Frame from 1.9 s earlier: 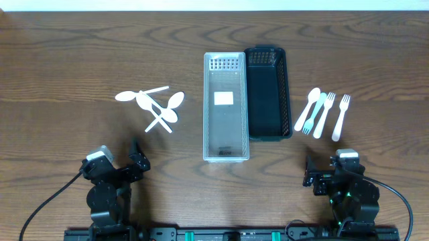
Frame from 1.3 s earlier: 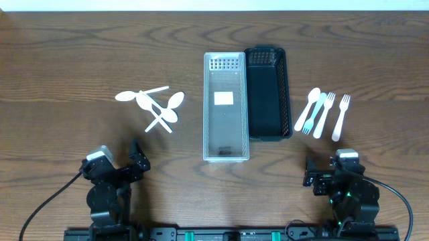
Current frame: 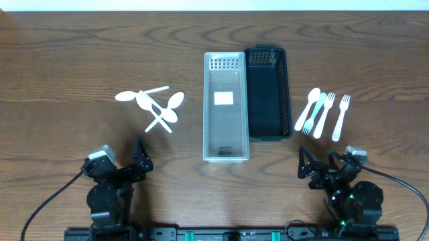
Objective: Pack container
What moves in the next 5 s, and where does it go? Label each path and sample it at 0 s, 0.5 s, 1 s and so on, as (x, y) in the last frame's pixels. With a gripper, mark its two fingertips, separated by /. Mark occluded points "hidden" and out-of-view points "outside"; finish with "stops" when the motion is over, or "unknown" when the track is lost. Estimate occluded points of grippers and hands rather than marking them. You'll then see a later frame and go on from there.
white plastic fork: (341, 116) (341, 116) (341, 116) (341, 116) (334, 88) (328, 60) (272, 79) (258, 90) (258, 96) stops
robot's left gripper: (107, 151)/(137, 140) (110, 140)/(141, 130) (112, 124)/(144, 116) stops
robot's right gripper: (303, 150)/(329, 154) (318, 111)/(352, 117) (337, 93)/(368, 105) (335, 112)/(354, 119) (340, 118)/(343, 119) (341, 71)/(342, 71) (259, 77)/(261, 77) (294, 68)/(318, 71) (327, 106)/(342, 111) (323, 112)/(335, 116) (330, 117)/(331, 117)

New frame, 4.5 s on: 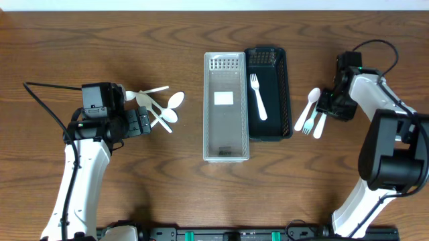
white plastic fork: (324, 115) (328, 120) (286, 70) (267, 112) (270, 112) stops
mint green plastic fork: (314, 114) (314, 114) (314, 114) (314, 114) (314, 114) (314, 114) (317, 118) (298, 117) (273, 114) (258, 112) (258, 112)
robot's right gripper: (323, 112)/(335, 116) (330, 117)/(331, 117) (286, 68)/(287, 68) (256, 91)/(284, 91) (320, 89)/(342, 98) (314, 107)/(329, 113) (320, 111)/(320, 111) (308, 69)/(309, 70) (264, 92)/(276, 94) (321, 72)/(338, 79) (303, 103)/(316, 109)

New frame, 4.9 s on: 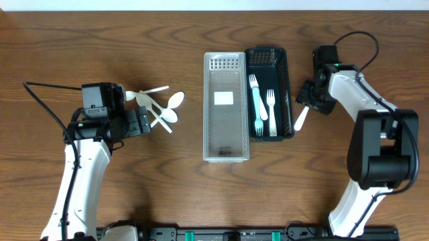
wide-handled white spoon: (308, 108) (315, 83) (297, 81) (264, 96) (261, 92) (263, 92) stops
thin white plastic spoon: (151, 110) (151, 110) (151, 110) (151, 110) (151, 110) (151, 110) (151, 110) (148, 114) (182, 108) (216, 105) (212, 114)
robot's left gripper: (114, 126)/(146, 119) (114, 126)/(146, 119) (114, 126)/(146, 119) (117, 131)/(148, 124) (119, 122)/(143, 112) (136, 121)/(155, 108) (140, 120)/(156, 109) (147, 117)/(148, 116) (175, 78)/(176, 78) (217, 107)/(224, 108) (160, 85)/(185, 81)
robot's right gripper: (304, 100)/(319, 107) (311, 107)/(311, 107) (300, 58)/(300, 58) (264, 74)/(285, 75) (353, 78)/(383, 95) (358, 80)/(387, 98) stops

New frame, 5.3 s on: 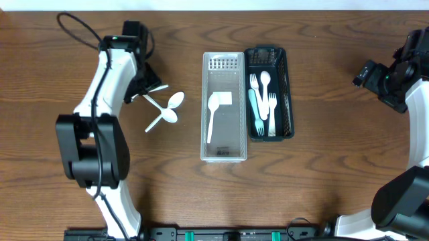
thin white plastic spoon: (138, 94) (138, 94) (138, 94) (138, 94) (134, 93) (143, 80) (179, 86) (226, 111) (235, 116) stops
robot's left gripper: (133, 99)/(151, 89) (137, 104)/(151, 93) (136, 97)/(143, 84) (138, 98)/(142, 84) (133, 98)/(135, 93) (138, 88)/(138, 88) (201, 80)/(202, 80) (184, 94)/(214, 99) (119, 100)/(138, 85) (137, 109)/(150, 96) (147, 109)/(155, 102)

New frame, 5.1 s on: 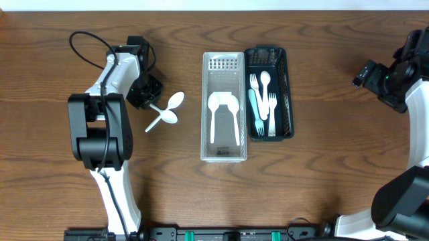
thin white plastic spoon: (160, 111) (163, 99) (200, 106) (217, 119) (221, 125) stops
thin white plastic spoon: (168, 108) (168, 108) hidden hidden (168, 108) (168, 108) (166, 106) (163, 99) (193, 98) (225, 116) (228, 122)
robot's left gripper: (149, 108)/(154, 103) (153, 105)/(153, 104) (207, 87)/(208, 87) (190, 99)/(215, 102) (144, 94)/(165, 101) (153, 99)/(167, 106) (161, 107)/(169, 112) (163, 114)/(163, 114) (196, 85)/(196, 85) (212, 98)/(232, 102) (147, 76)/(174, 76)

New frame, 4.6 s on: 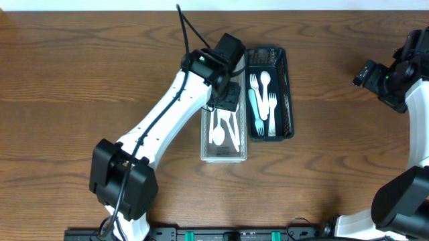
robot's left gripper: (210, 100)/(230, 104) (117, 79)/(145, 75) (19, 150)/(69, 131) (10, 171)/(66, 149) stops
robot's right gripper: (358, 80)/(387, 98) (352, 76)/(382, 93) (354, 74)/(397, 74) (368, 126)/(427, 120) (357, 140)/(411, 135) (346, 147)/(397, 137) (340, 145)/(389, 136) (307, 158)/(343, 150) (299, 164)/(332, 156) (297, 166)/(329, 159) (296, 167)/(327, 161)

